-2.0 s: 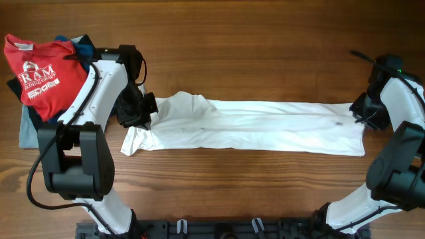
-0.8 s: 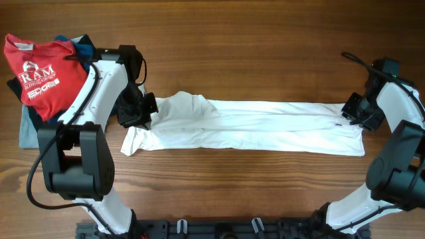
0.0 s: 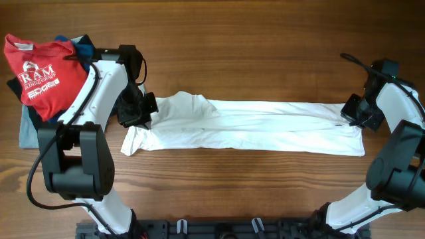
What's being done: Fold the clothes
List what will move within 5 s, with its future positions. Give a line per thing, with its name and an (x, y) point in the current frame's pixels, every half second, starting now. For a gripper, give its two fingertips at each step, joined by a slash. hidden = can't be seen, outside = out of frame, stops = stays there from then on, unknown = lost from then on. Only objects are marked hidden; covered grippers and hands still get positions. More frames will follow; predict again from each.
robot's left gripper: (148, 127)/(148, 127) (150, 114)/(150, 114) (149, 119)/(149, 119) (144, 127)/(144, 127) (145, 123)/(145, 123) (145, 122)/(145, 122) (166, 104)/(179, 101) (191, 95)/(204, 92) (195, 96)/(205, 93) (199, 101)/(209, 99) (202, 102)/(204, 102)
robot's right gripper: (354, 123)/(354, 123) (378, 76)/(379, 76) (375, 87)/(376, 87) (363, 113)/(363, 113) (363, 121)/(363, 121) (360, 128)/(368, 132) (346, 131)/(354, 136) (339, 134)/(347, 139) stops

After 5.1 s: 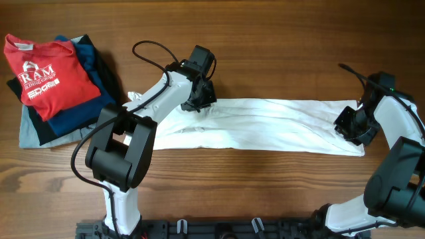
robot's left gripper: (201, 102)/(204, 102) (203, 100)/(208, 99) (205, 102)/(211, 101) (202, 101)/(209, 99) (204, 102)/(206, 102) (204, 102)/(204, 102) (202, 96)/(202, 96) (216, 120)/(216, 120) (223, 126)/(224, 126) (212, 114)/(212, 114) (185, 99)/(186, 99)

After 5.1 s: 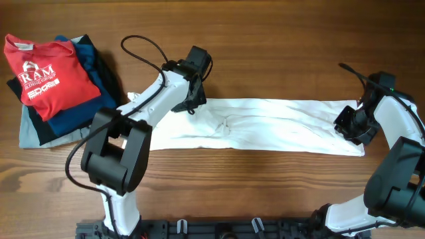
white shirt: (244, 124) (244, 125) (244, 125) (244, 125) (244, 125) (244, 125) (245, 126) (253, 126) (254, 127) (247, 127) (244, 127)
robot's left gripper: (185, 103)/(186, 103) (182, 113)/(182, 113) (158, 107)/(184, 101) (156, 111)/(186, 104) stops
robot's right gripper: (339, 132)/(347, 138) (338, 132)/(347, 139) (349, 122)/(370, 136) (343, 125)/(365, 137) (341, 126)/(355, 133) (343, 127)/(353, 132) (353, 128)/(354, 129) (382, 115)/(383, 115) (336, 108)/(336, 108) (299, 110)/(300, 110) (277, 113)/(291, 113)

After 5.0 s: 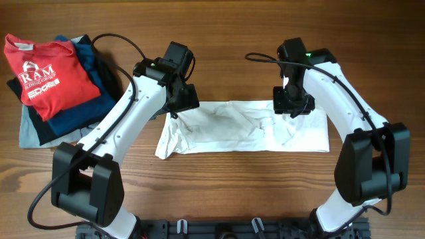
robot's right gripper: (278, 113)/(293, 113) (288, 116)/(303, 117) (290, 114)/(303, 117) (261, 107)/(273, 108) (288, 104)/(303, 104) (304, 128)/(319, 130) (287, 129)/(301, 132) (287, 133)/(296, 135) (285, 131)/(286, 131) (264, 134)/(269, 134) (264, 135)/(271, 134)

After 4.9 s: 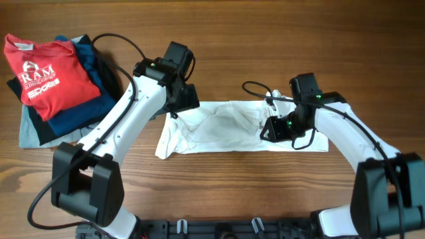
white shirt: (244, 126) (244, 126) (244, 126) (244, 126) (244, 126) (244, 126) (245, 126) (229, 124) (210, 122) (207, 121) (207, 121)
robot's left gripper: (156, 111)/(187, 103) (156, 110)/(187, 102) (156, 110)/(187, 102) (155, 113)/(186, 106) (153, 118)/(184, 112) (157, 125)/(186, 122) (173, 130)/(187, 130) (162, 124)/(165, 124) (134, 96)/(137, 95) (121, 96)/(144, 91) (123, 102)/(146, 98)
robot's right gripper: (263, 137)/(269, 136) (282, 122)/(292, 122) (264, 129)/(272, 129) (258, 139)/(269, 139) (263, 120)/(277, 120) (282, 121)/(298, 123) (284, 120)/(300, 123) (287, 120)/(304, 123) (299, 120)/(316, 124) stops

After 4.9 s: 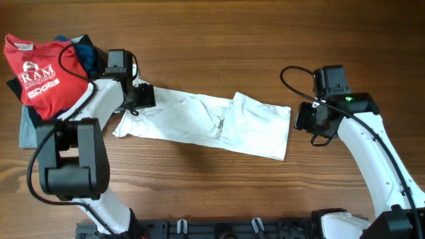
white shirt: (207, 121) (207, 121) (207, 122) (205, 121) (204, 120) (223, 123) (233, 126) (237, 127) stops
robot's left gripper: (125, 103)/(148, 99) (125, 104)/(145, 101) (140, 108)/(141, 108) (135, 95)/(135, 95) (141, 92)/(141, 92) (194, 83)/(194, 83) (231, 95)/(231, 95) (250, 103)/(250, 103) (257, 107)/(261, 108) (257, 110)/(265, 113) (228, 107)/(234, 107)
robot's right gripper: (299, 121)/(316, 126) (299, 122)/(316, 126) (299, 122)/(316, 127) (299, 122)/(316, 127) (305, 126)/(324, 131) (315, 127)/(333, 133) (315, 127)/(334, 134) (315, 127)/(334, 134) (315, 127)/(334, 134) (315, 127)/(333, 134) (304, 122)/(323, 128)

